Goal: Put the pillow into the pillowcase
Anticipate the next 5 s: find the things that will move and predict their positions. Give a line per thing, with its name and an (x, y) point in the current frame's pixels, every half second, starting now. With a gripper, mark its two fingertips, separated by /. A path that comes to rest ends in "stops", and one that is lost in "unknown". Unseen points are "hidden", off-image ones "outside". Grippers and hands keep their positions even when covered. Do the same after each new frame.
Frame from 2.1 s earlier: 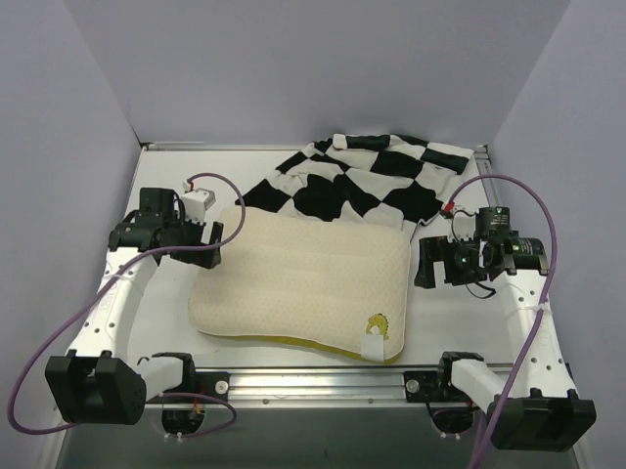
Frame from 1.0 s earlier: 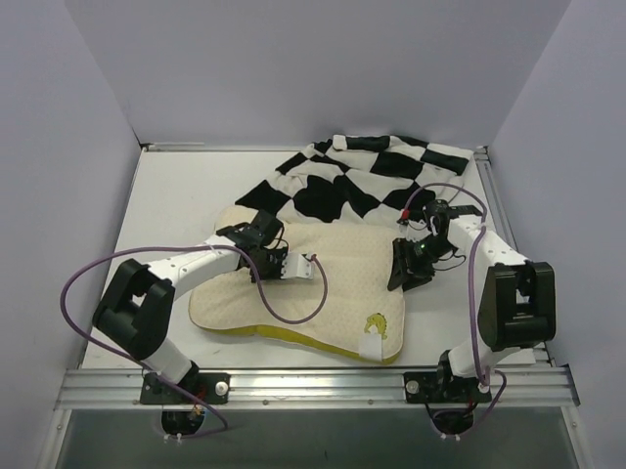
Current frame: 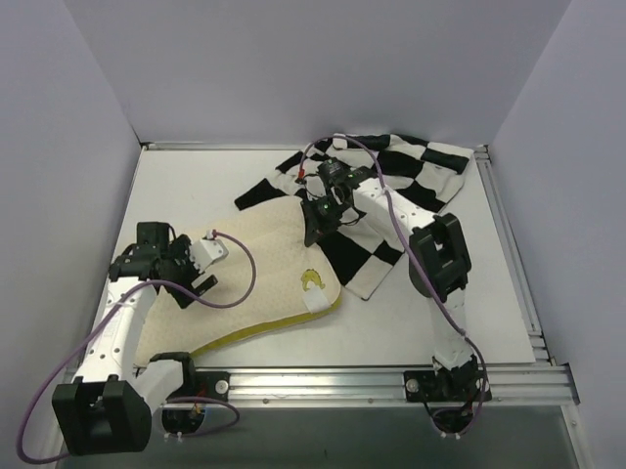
cream pillow with yellow edge: (233, 280) (224, 281) (218, 275) (198, 274) (193, 276) (192, 278) (191, 278) (193, 278) (227, 277) (250, 279) (254, 254)
black and white checkered pillowcase: (360, 200) (360, 200) (360, 200) (353, 214) (350, 228) (350, 230) (350, 230) (350, 230) (356, 227) (360, 227) (361, 222)
robot's left gripper: (181, 268)/(198, 295) (242, 247)/(253, 274) (246, 264)/(246, 264) (218, 261)/(218, 261) (214, 266)/(214, 266) (214, 269)/(214, 269) (213, 268)/(213, 268) (214, 269)/(214, 269) (237, 266)/(237, 266) (270, 272)/(270, 272) (292, 252)/(292, 252)
robot's right gripper: (307, 244)/(309, 243) (301, 247)/(303, 246) (346, 235)/(351, 235) (335, 295)/(339, 294) (335, 228)/(349, 228) (337, 225)/(351, 223) (334, 222)/(348, 220) (341, 223)/(343, 223) (339, 199)/(342, 199) (342, 205)/(344, 205) (344, 211)/(346, 211)

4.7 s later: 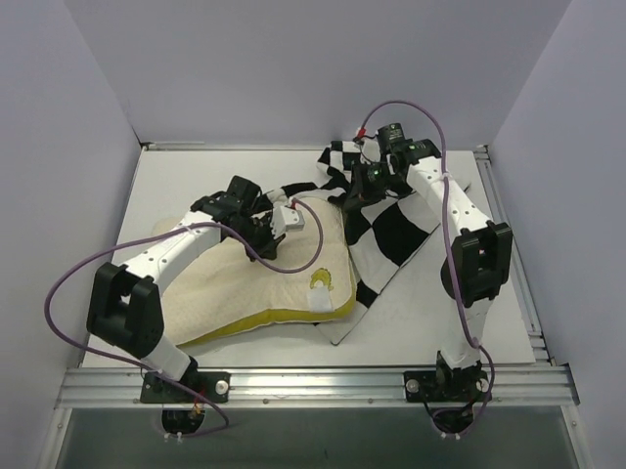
cream pillow with yellow edge: (254, 267) (253, 247) (256, 233) (266, 239) (266, 238) (266, 236) (270, 236) (278, 235) (280, 234) (280, 233) (284, 230)
black and white checkered pillowcase: (362, 227) (361, 220) (361, 215) (362, 213) (360, 210) (360, 210) (362, 210) (365, 209) (367, 209) stops
robot's left gripper: (276, 258)/(276, 258) (298, 259)/(298, 259) (282, 227)/(282, 227) (286, 219)/(296, 248) (313, 260)/(309, 289) (316, 266)/(316, 266) (316, 252)/(316, 252) (329, 248)/(329, 248) (323, 248)/(334, 257) (343, 255)/(347, 279) (350, 233)/(350, 233)
robot's right gripper: (344, 209)/(346, 209) (344, 212)/(346, 212) (347, 218)/(349, 218) (363, 228)/(386, 235) (375, 260)/(395, 270) (374, 253)/(391, 257) (368, 255)/(370, 255) (369, 247)/(371, 247) (373, 268)/(375, 268) (373, 268)/(375, 269) (367, 266)/(369, 265)

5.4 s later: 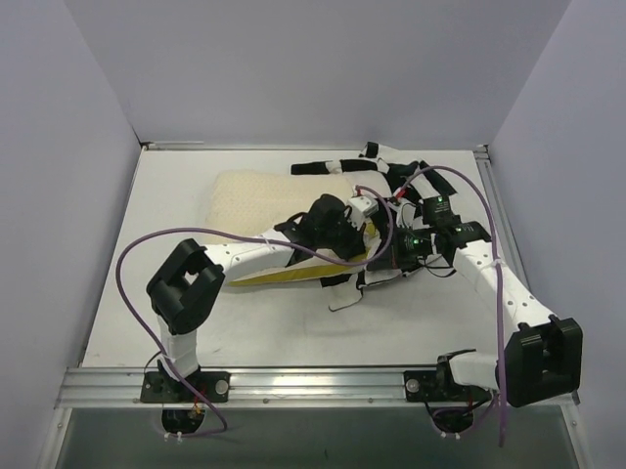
black and white checkered pillowcase: (379, 215) (381, 220) (383, 221) (385, 222) (384, 225) (382, 222) (380, 219) (384, 212) (392, 209) (392, 209) (389, 220)
robot's left gripper: (364, 249)/(364, 249) (338, 242)/(350, 254) (325, 242)/(338, 254) (330, 251)/(336, 254) (336, 237)/(336, 237) (330, 231)/(338, 229) (330, 245)/(334, 277) (342, 244)/(342, 244) (354, 236)/(354, 236) (351, 233)/(351, 233) (348, 230)/(348, 230)
robot's right gripper: (367, 268)/(369, 268) (365, 273)/(372, 273) (374, 251)/(387, 249) (368, 261)/(370, 261) (355, 253)/(357, 254) (353, 244)/(355, 244) (386, 256)/(405, 266) (394, 272)/(413, 284) (372, 261)/(390, 270) (370, 257)/(388, 262) (348, 256)/(350, 256)

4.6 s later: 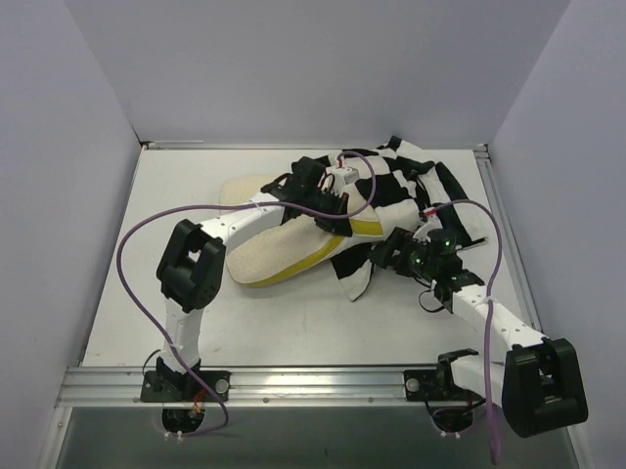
cream pillow with yellow edge: (309, 221) (304, 230) (298, 238) (294, 245) (294, 247) (294, 249) (294, 263) (292, 282) (291, 288) (292, 286) (271, 268)
black and white checkered pillowcase: (392, 209) (388, 223) (384, 237) (381, 247) (381, 249) (381, 250) (383, 261) (387, 278) (388, 289) (387, 287) (369, 263)
robot's left gripper: (351, 234)/(351, 234) (345, 225)/(345, 225) (329, 271)/(329, 271) (327, 279)/(327, 279) (312, 256)/(320, 265) (312, 176)/(327, 198) (315, 215)/(316, 219) (317, 237)/(317, 237) (319, 240)/(319, 240) (335, 242)/(335, 242) (292, 218)/(292, 218)
robot's right gripper: (369, 255)/(387, 260) (329, 255)/(331, 255) (343, 268)/(352, 270) (353, 258)/(366, 258) (342, 265)/(344, 264) (350, 212)/(367, 210) (344, 238)/(359, 239) (347, 191)/(372, 185) (337, 219)/(339, 218) (303, 205)/(305, 205) (289, 171)/(311, 176)

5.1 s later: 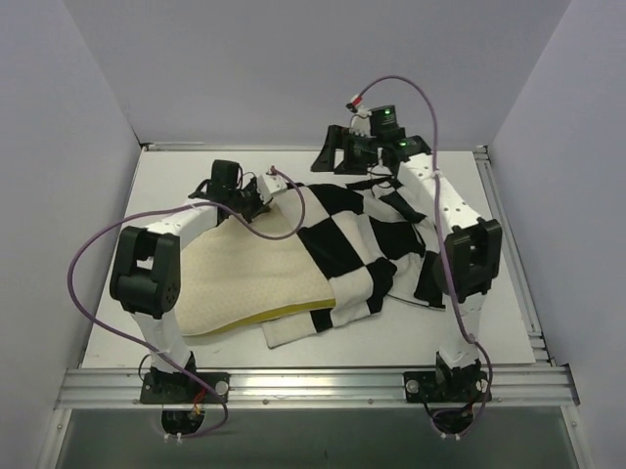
cream pillow with yellow edge: (259, 259) (254, 261) (250, 262) (254, 254) (257, 250) (260, 252) (261, 252) (261, 252) (261, 252) (274, 252) (288, 249)
black and white checkered pillowcase: (360, 251) (352, 247) (347, 244) (344, 241) (344, 243) (345, 249) (342, 248) (342, 248) (349, 247) (354, 236) (357, 226)
robot's left gripper: (270, 208)/(270, 209) (264, 217)/(277, 248) (257, 286)/(262, 314) (287, 274)/(287, 274) (289, 249)/(289, 249) (270, 275)/(270, 275) (267, 280)/(267, 280) (266, 280)/(266, 280) (267, 279)/(267, 279) (283, 275)/(283, 275) (327, 261)/(327, 261)
robot's right gripper: (313, 169)/(335, 171) (329, 267)/(348, 256) (325, 276)/(333, 272) (304, 250)/(306, 250) (309, 244)/(311, 244) (361, 223)/(374, 229) (388, 272)/(406, 273) (405, 253)/(429, 254) (417, 272)/(419, 272) (442, 196)/(462, 198) (380, 274)/(401, 273)

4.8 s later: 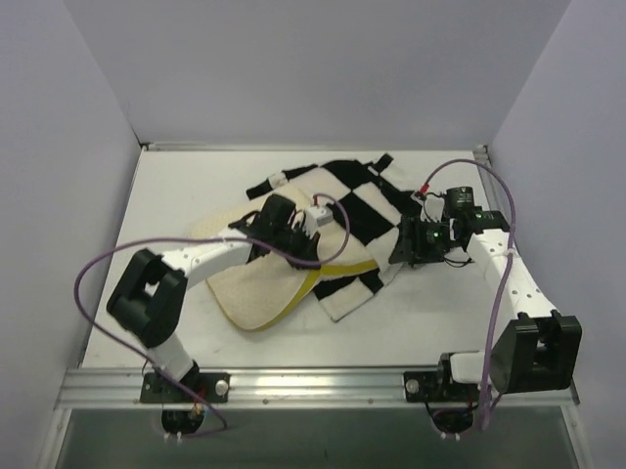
cream pillow with yellow edge: (287, 249) (289, 248) (291, 246) (300, 239) (307, 255) (312, 252) (312, 256) (314, 263) (321, 272) (331, 286) (331, 287)
black and white checkered pillowcase: (354, 227) (361, 226) (368, 225) (376, 235) (389, 256) (396, 256) (396, 259) (398, 263) (405, 269) (420, 287) (420, 287)
robot's left gripper: (320, 266)/(320, 266) (326, 260)/(326, 260) (325, 254)/(325, 254) (324, 260)/(324, 260) (333, 264)/(333, 264) (304, 233)/(312, 249) (274, 205)/(293, 221) (284, 210)/(294, 226) (304, 234)/(304, 234) (314, 241)/(314, 241) (314, 244)/(314, 244)
robot's right gripper: (392, 259)/(410, 260) (382, 253)/(397, 253) (343, 279)/(345, 278) (344, 278)/(346, 278) (334, 268)/(335, 270) (358, 229)/(375, 228) (335, 220)/(353, 214) (339, 243)/(350, 240) (360, 179)/(387, 174) (329, 225)/(352, 212) (340, 224)/(365, 207)

